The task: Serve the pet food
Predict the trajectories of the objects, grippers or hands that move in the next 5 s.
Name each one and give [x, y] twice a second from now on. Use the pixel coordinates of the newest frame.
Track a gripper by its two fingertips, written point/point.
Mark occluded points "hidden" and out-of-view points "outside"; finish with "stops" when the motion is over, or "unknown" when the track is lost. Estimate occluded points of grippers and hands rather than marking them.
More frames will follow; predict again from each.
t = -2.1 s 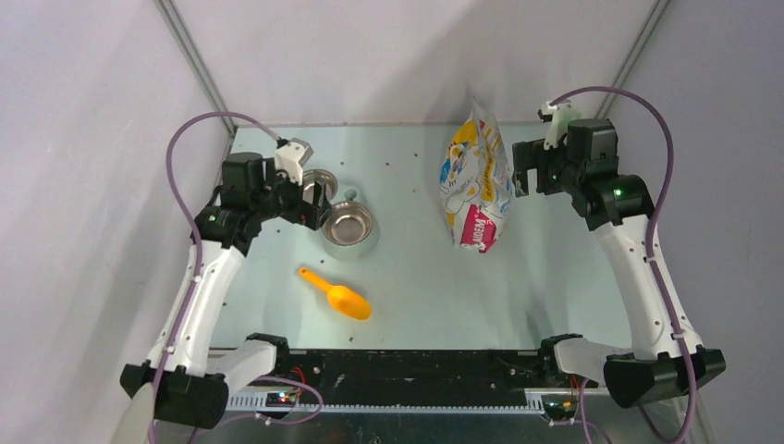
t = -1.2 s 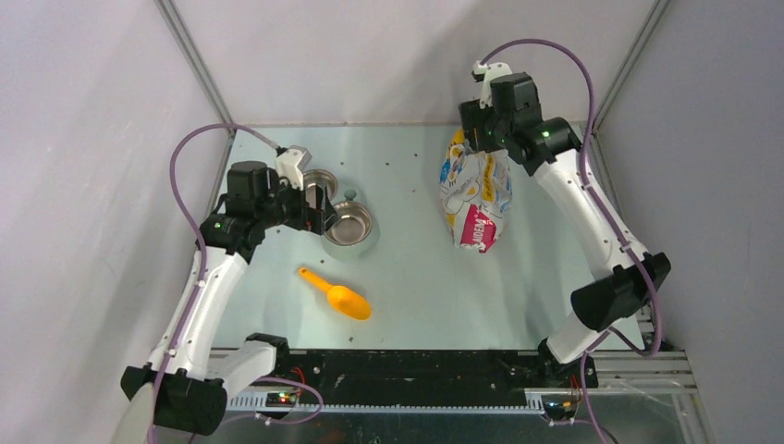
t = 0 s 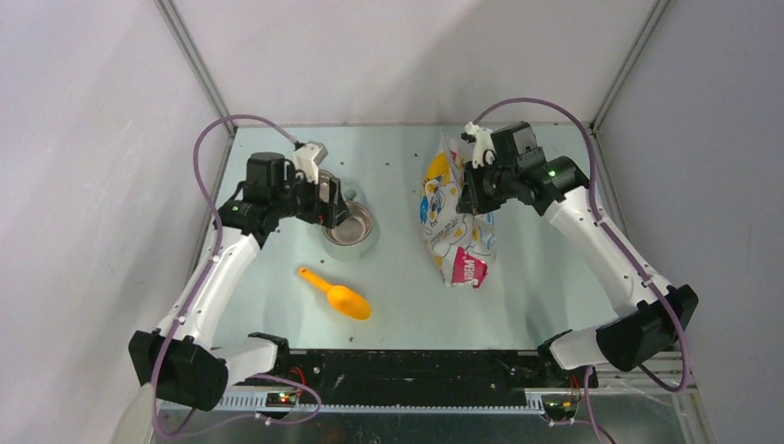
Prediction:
robot's left gripper: [324, 202]/[352, 212] [362, 193]/[383, 219] [399, 181]/[414, 213] [417, 132]/[441, 148] [414, 144]/[431, 140] [438, 165]/[447, 159] [444, 174]/[447, 172] [437, 172]/[443, 168] [441, 169]/[441, 169] stops
robot's right gripper: [457, 209]/[457, 209] [448, 180]/[457, 171] [469, 191]/[476, 162] [451, 151]/[464, 145] [451, 159]/[459, 158] [455, 169]/[465, 167] [449, 172]/[460, 171] [445, 172]/[456, 171] [446, 170]/[454, 170] [453, 165]/[465, 165] [446, 169]/[454, 168]

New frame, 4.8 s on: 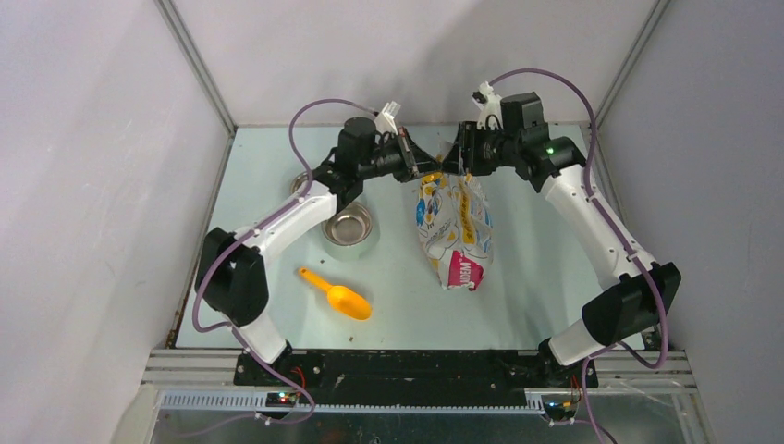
robot's left gripper: [444, 166]/[444, 166] [446, 165]/[446, 165] [448, 164]/[448, 164] [449, 164]/[449, 164] [452, 159]/[463, 152] [462, 162]/[465, 161] [460, 168]/[468, 164] [459, 168]/[468, 164] [418, 174]/[436, 194] [457, 191]/[463, 222] [463, 203]/[463, 204]
robot's right gripper: [440, 168]/[453, 167] [451, 167]/[456, 167] [456, 165]/[459, 164] [465, 163]/[465, 163] [467, 166]/[467, 166] [471, 167]/[471, 167] [473, 166]/[473, 166] [472, 167]/[472, 167] [487, 180]/[502, 167] [482, 226]/[481, 197] [475, 199]/[475, 199]

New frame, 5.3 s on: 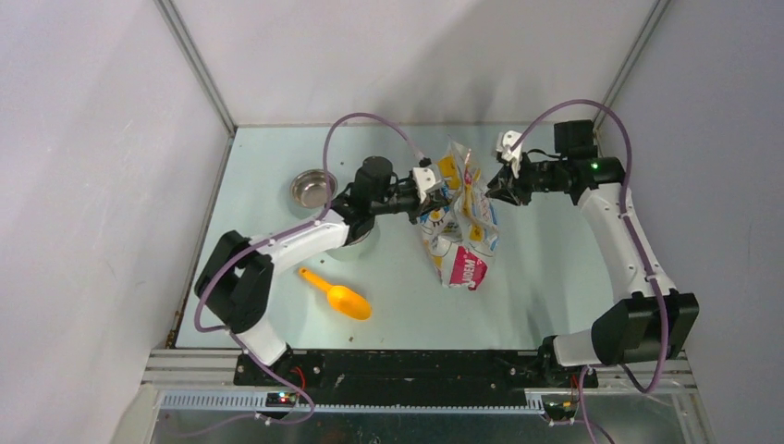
robot's left gripper: [447, 201]/[447, 201] [433, 202]/[433, 202] [427, 204]/[427, 204] [391, 190]/[391, 190] [421, 200]/[427, 229] [446, 202]/[451, 230] [436, 201]/[436, 201] [410, 193]/[417, 205] [456, 190]/[466, 216] [456, 198]/[456, 198] [432, 195]/[432, 195]
robot's right gripper: [484, 194]/[486, 187] [461, 216]/[464, 184] [444, 194]/[446, 181] [484, 166]/[484, 166] [475, 242]/[475, 213] [462, 242]/[462, 219] [468, 220]/[468, 220] [488, 206]/[490, 204] [479, 228]/[486, 202] [470, 214]/[476, 199] [468, 197]/[474, 171]

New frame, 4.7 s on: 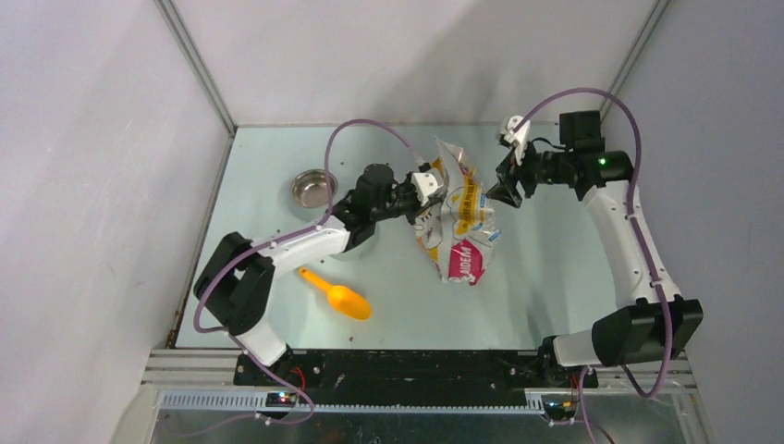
printed pet food bag: [457, 216] [448, 217] [448, 214] [448, 212] [449, 212] [449, 211] [444, 209] [445, 203] [463, 199] stops
robot's left gripper: [439, 197]/[439, 197] [432, 195]/[432, 195] [401, 187]/[401, 187] [424, 164]/[433, 184] [420, 175]/[426, 197] [439, 190]/[441, 200] [432, 182]/[432, 182] [423, 175]/[423, 175] [419, 154]/[435, 169] [415, 124]/[435, 123] [432, 145]/[432, 145]
robot's right gripper: [485, 194]/[493, 172] [454, 202]/[457, 185] [476, 185]/[476, 185] [454, 193]/[459, 179] [455, 193]/[458, 180] [455, 182]/[455, 182] [455, 180]/[455, 180] [463, 168]/[463, 168] [464, 142]/[485, 130] [456, 149]/[491, 135] [482, 157]/[482, 157]

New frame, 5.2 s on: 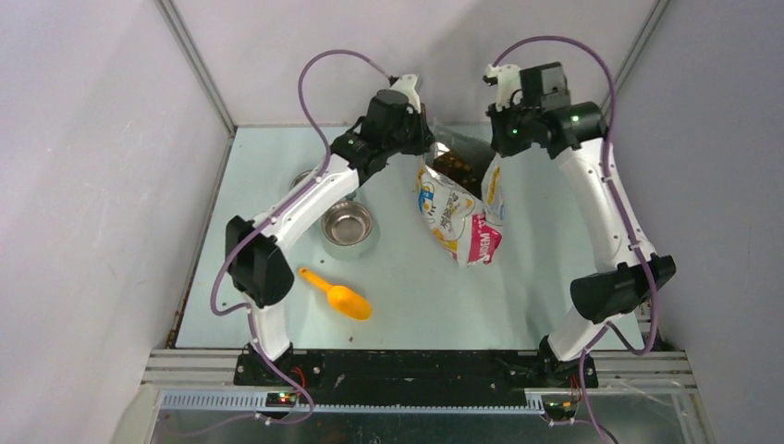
robot's left gripper: [432, 136]/[432, 136] [420, 118]/[442, 120] [390, 135]/[409, 135] [422, 123]/[432, 122] [438, 117]/[438, 117] [426, 107]/[426, 107] [375, 92]/[375, 92] [373, 118]/[373, 118] [332, 124]/[334, 124] [324, 142]/[327, 141] [332, 143]/[337, 142]
robot's right gripper: [492, 147]/[492, 147] [474, 153]/[493, 141] [441, 159]/[456, 138] [445, 202]/[452, 182] [456, 187]/[457, 186] [454, 188]/[456, 182] [475, 185]/[475, 185] [429, 175]/[450, 156] [429, 160]/[451, 149] [438, 157]/[438, 157] [445, 136]/[445, 136]

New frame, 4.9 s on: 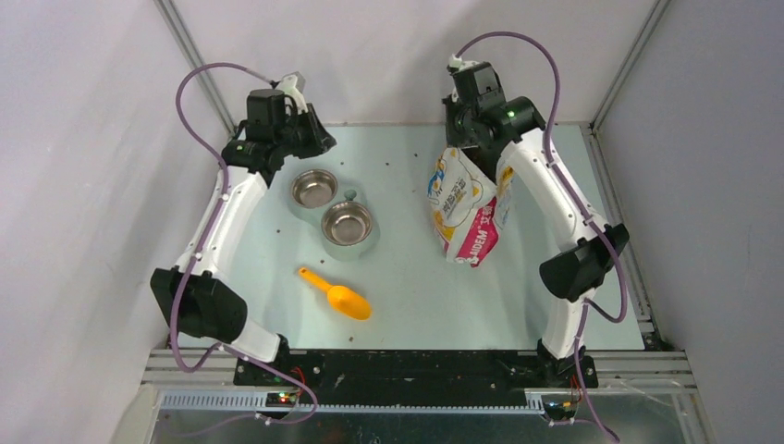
orange plastic scoop: [341, 297] [341, 297] [341, 297] [341, 297] [341, 297] [341, 297] [341, 297] [341, 295] [343, 287] [366, 208] [401, 168]
robot's left gripper: [330, 141]/[333, 141] [327, 180]/[340, 191] [330, 250]/[336, 264] [314, 256]/[329, 258] [331, 250]/[337, 266] [303, 225]/[319, 230] [275, 236]/[289, 225] [264, 233]/[276, 222] [263, 231]/[274, 221] [256, 164]/[270, 156] [313, 133]/[320, 129]
robot's right gripper: [450, 138]/[450, 138] [434, 134]/[458, 125] [473, 203]/[491, 178] [475, 243]/[490, 218] [467, 245]/[481, 219] [419, 238]/[426, 213] [364, 257]/[370, 242] [347, 299]/[354, 287] [348, 294]/[348, 294] [371, 199]/[371, 199] [412, 151]/[412, 151]

